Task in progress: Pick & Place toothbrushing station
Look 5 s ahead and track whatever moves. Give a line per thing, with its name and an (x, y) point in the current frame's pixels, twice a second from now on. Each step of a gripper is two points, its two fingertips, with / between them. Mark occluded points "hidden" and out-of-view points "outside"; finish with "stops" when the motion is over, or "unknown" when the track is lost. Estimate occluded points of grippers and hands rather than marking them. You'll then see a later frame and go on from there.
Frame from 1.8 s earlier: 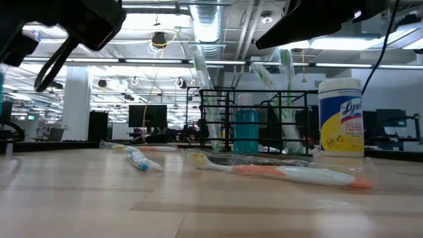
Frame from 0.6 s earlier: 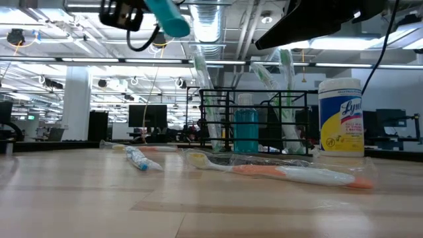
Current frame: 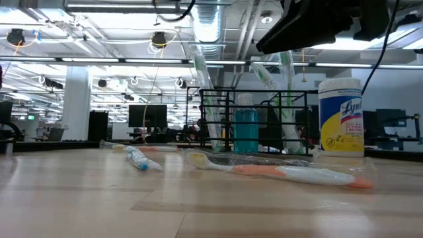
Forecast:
teal mouthwash bottle: hidden hidden (251, 7) (239, 33) (240, 56) (241, 65) (243, 67) (246, 69) (246, 80) (246, 91) (249, 97)
teal mouthwash bottle: (246, 125) (246, 125) (246, 125) (246, 125) (246, 125) (246, 125) (246, 125) (245, 125) (241, 125) (237, 125) (235, 125)
robot's left gripper: outside outside (231, 8)/outside (229, 37)/(235, 28) (235, 61)/(240, 53) (236, 69)/(239, 62) (239, 67)/(241, 61) (245, 65)/(246, 59) (247, 65)/(247, 59) (239, 92)/(240, 88) (244, 97)/(244, 93)
robot's right gripper: (262, 51)/(258, 49) (277, 43)/(273, 42) (302, 49)/(298, 50) (302, 57)/(297, 57) stops

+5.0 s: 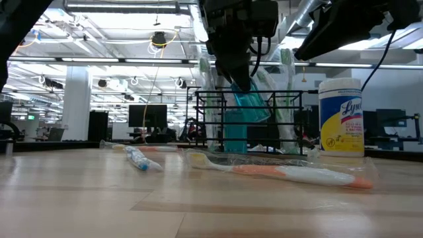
robot's left gripper: (244, 97)/(244, 93) (246, 99)/(247, 94) (249, 98)/(250, 93) (250, 97)/(251, 92) (252, 97)/(253, 92) stops

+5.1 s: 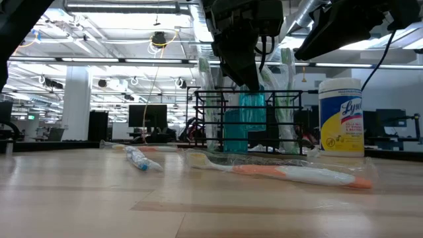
teal mouthwash bottle: (252, 103) (252, 103) (252, 103) (257, 119) (259, 126) stops
robot's left gripper: (253, 96)/(254, 91) (253, 95)/(254, 90) (253, 95)/(254, 90) (253, 97)/(255, 90) (254, 96)/(256, 89) (249, 58)/(250, 48) (208, 14)/outside (139, 77)/(143, 67) (117, 128)/(130, 121) (127, 135)/(139, 128) (131, 163)/(145, 156)

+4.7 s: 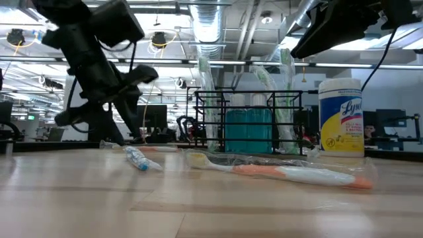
wrapped blue toothbrush: (139, 159) (130, 155) (121, 150) (133, 122) (158, 85) (176, 72) (192, 71) (208, 70) (215, 70) (215, 68) (214, 74)
robot's left gripper: (125, 146)/(138, 139) (131, 164)/(143, 159) (141, 156)/(141, 156) (163, 106)/(163, 106) (178, 62)/(178, 62) (185, 31)/(185, 31) (202, 17)/(202, 17) (213, 25)/(213, 25) (215, 30)/(215, 30) stops

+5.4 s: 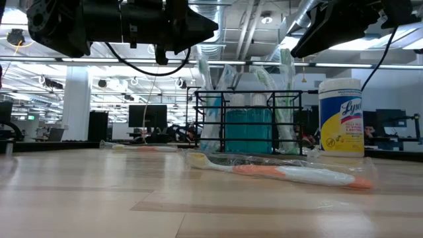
wrapped orange toothbrush: (141, 147) (141, 147) (141, 147) (141, 147) (141, 147) (141, 147) (141, 147) (138, 147) (135, 147) (131, 147) (129, 147)
robot's left gripper: (214, 32)/(218, 27) (214, 31)/(217, 26) (200, 34)/(205, 30) (169, 53)/(173, 50) (150, 92)/(154, 89) (132, 127)/(135, 127) (131, 141)/(133, 141) (120, 143)/(122, 143) (111, 143)/(114, 144) (106, 141)/(107, 143) (99, 133)/(102, 138)
robot's right gripper: (297, 56)/(293, 55) (297, 56)/(293, 56) (297, 56)/(293, 56) (297, 56)/(293, 56) (296, 55)/(292, 55) (287, 56)/(284, 56) stops

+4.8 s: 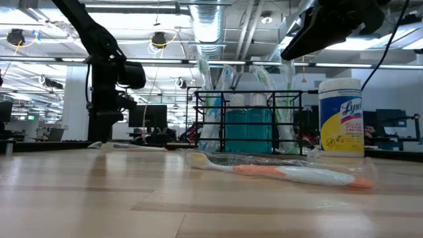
wrapped orange toothbrush: (129, 147) (129, 147) (129, 147) (129, 147) (127, 147) (127, 135) (128, 113) (140, 85) (169, 45) (198, 5) (222, 3)
robot's left gripper: (102, 139)/(104, 142) (94, 137)/(96, 142) (96, 137)/(97, 142) (102, 139)/(104, 143) (100, 142)/(101, 146) (93, 147)/(93, 147) (111, 112)/(111, 112) (140, 58)/(140, 58) (169, 12)/(169, 12) outside outside
robot's right gripper: (285, 58)/(282, 57) (285, 58)/(282, 57) (285, 58)/(282, 57) (285, 58)/(282, 57) (285, 58)/(283, 57) (285, 58)/(282, 57) (284, 56)/(281, 56) (273, 41)/(272, 42) (261, 17)/(261, 20) outside outside

